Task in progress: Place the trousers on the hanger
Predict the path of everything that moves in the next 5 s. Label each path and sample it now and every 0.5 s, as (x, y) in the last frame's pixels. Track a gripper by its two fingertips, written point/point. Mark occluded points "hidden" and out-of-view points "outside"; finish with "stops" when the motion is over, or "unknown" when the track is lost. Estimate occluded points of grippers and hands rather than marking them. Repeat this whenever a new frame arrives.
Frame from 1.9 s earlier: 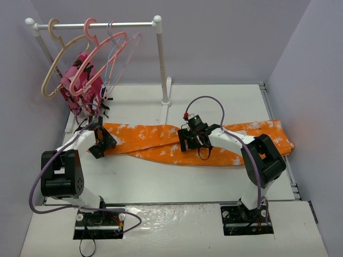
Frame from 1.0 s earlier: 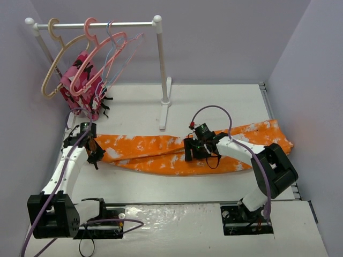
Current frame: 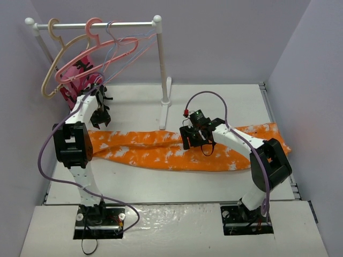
thick pink plastic hanger: (96, 57) (102, 60) (100, 59) (101, 60) (101, 60) (101, 59) (100, 58) (100, 58) (100, 60) (102, 62) (105, 63)
robot's left gripper: (100, 129)/(105, 127) (95, 141)/(110, 135) (86, 158)/(104, 148) (86, 161)/(104, 151) (86, 161)/(104, 152) (85, 156)/(102, 147) (86, 147)/(101, 139) (87, 135)/(100, 128) (91, 136)/(101, 131) (95, 133)/(97, 132) (82, 123)/(83, 122)
robot's right gripper: (184, 149)/(195, 146) (153, 133)/(159, 126) (141, 149)/(144, 142) (141, 143)/(142, 142) (145, 132)/(145, 131) (149, 126)/(150, 125) (150, 129)/(154, 123) (157, 129)/(168, 117) (181, 135)/(195, 126) (189, 136)/(205, 128) (196, 136)/(212, 129)

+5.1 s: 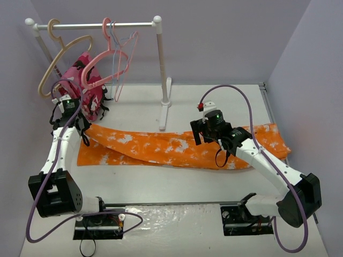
thick pink plastic hanger: (106, 63) (111, 62) stops
robot's left gripper: (81, 128)/(83, 127) (82, 150)/(84, 149) (72, 160)/(79, 156) (80, 150)/(92, 142) (90, 152)/(98, 146) (89, 153)/(98, 146) (76, 150)/(93, 142) (72, 161)/(91, 153) (75, 155)/(93, 149) (80, 152)/(93, 148) (89, 149)/(91, 149)
robot's right gripper: (196, 136)/(213, 130) (197, 142)/(214, 137) (205, 137)/(222, 136) (222, 133)/(238, 138) (242, 133)/(253, 142) (245, 126)/(256, 135) (210, 133)/(228, 137) (205, 137)/(223, 137) (203, 139)/(222, 138) stops

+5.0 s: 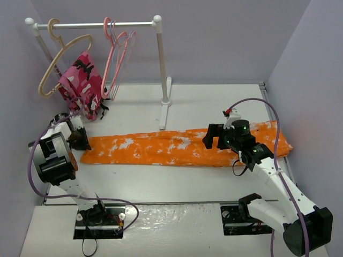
orange tie-dye trousers: (192, 147) (183, 145) (139, 147) (135, 148) (154, 145) (166, 145) (173, 145) (173, 146) (172, 147) (175, 146) (185, 144)
robot's left gripper: (89, 150)/(91, 149) (80, 132)/(82, 131) (29, 125)/(31, 123) (90, 116)/(91, 115) (145, 103)/(146, 103) (178, 108)/(180, 108) (195, 117)/(197, 116) (201, 129)/(207, 126) (174, 123)/(183, 122) (132, 159)/(135, 158) (148, 154)/(150, 154)
robot's right gripper: (203, 140)/(221, 138) (201, 139)/(219, 138) (199, 129)/(217, 129) (202, 131)/(221, 130) (208, 128)/(228, 128) (224, 123)/(246, 126) (232, 124)/(255, 129) (227, 126)/(250, 130) (212, 129)/(224, 130) (212, 147)/(213, 148) (229, 144)/(230, 145)

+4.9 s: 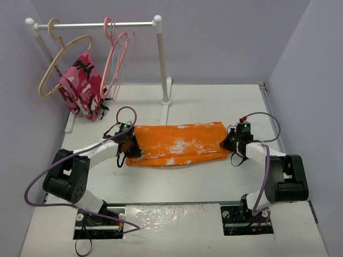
orange tie-dye trousers: (177, 145) (193, 146) stops
robot's left gripper: (140, 155)/(142, 155) (153, 156)/(155, 155) (147, 138)/(148, 138) (145, 138)/(146, 137) (146, 157)/(147, 157) (132, 140)/(138, 139) (76, 78)/(99, 76) (91, 64)/(106, 66) (102, 66)/(105, 66) (107, 69)/(111, 69) (107, 67)/(109, 67)
robot's right gripper: (221, 145)/(222, 145) (235, 134)/(237, 135) (213, 132)/(218, 134) (212, 133)/(218, 134) (212, 133)/(218, 134) (210, 130)/(226, 133) (214, 125)/(233, 126) (214, 127)/(233, 128) (214, 129)/(233, 130) stops

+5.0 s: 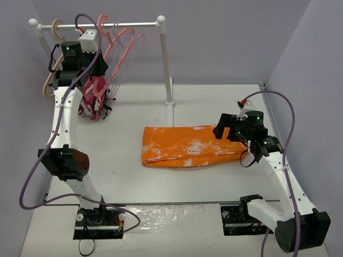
orange tie-dye trousers: (194, 146) (194, 146) (194, 146) (195, 146) (206, 150) (210, 151) (209, 150) (207, 149) stops
thick pink plastic hanger: (112, 58) (101, 55) (90, 94) (86, 127) (110, 139) (126, 141) (127, 139) (126, 139) (130, 142) (130, 145) (129, 145)
robot's left gripper: (106, 66)/(108, 66) (94, 66)/(96, 66) (82, 104)/(84, 104) (87, 140)/(89, 140) (103, 148)/(105, 148) (126, 148)/(127, 148) (120, 146)/(121, 146) (120, 147)/(122, 147) (125, 152)/(127, 152) stops
robot's right gripper: (213, 131)/(232, 132) (212, 131)/(231, 132) (199, 136)/(217, 135) (179, 150)/(196, 146) (193, 153)/(211, 154) (182, 144)/(200, 142) (161, 145)/(162, 145) (155, 141)/(156, 141) (156, 134)/(163, 131) (155, 151)/(167, 146) (154, 148)/(165, 144)

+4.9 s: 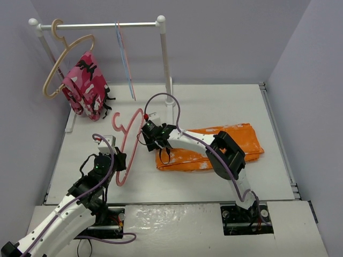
orange tie-dye trousers: (207, 148) (207, 148) (202, 148) (192, 148) (191, 147) (189, 146) stops
thick pink plastic hanger: (129, 145) (132, 145) (137, 143) (140, 141) (141, 140) (142, 140) (143, 141) (147, 143) (150, 144) stops
robot's left gripper: (123, 154)/(125, 154) (125, 155)/(127, 155) (132, 151)/(133, 151) (136, 148)/(137, 148) (137, 148)/(138, 148) (138, 149)/(140, 149) (139, 149)/(140, 149) (143, 149)/(144, 149) (147, 151)/(148, 151) stops
robot's right gripper: (153, 147)/(164, 142) (161, 147)/(162, 147) (156, 145)/(158, 144) (148, 140)/(150, 139) (147, 134)/(149, 134) (141, 134)/(151, 133) (149, 135)/(150, 135) (148, 152)/(149, 152) (152, 148)/(153, 148) (152, 129)/(167, 117) (144, 130)/(152, 120)

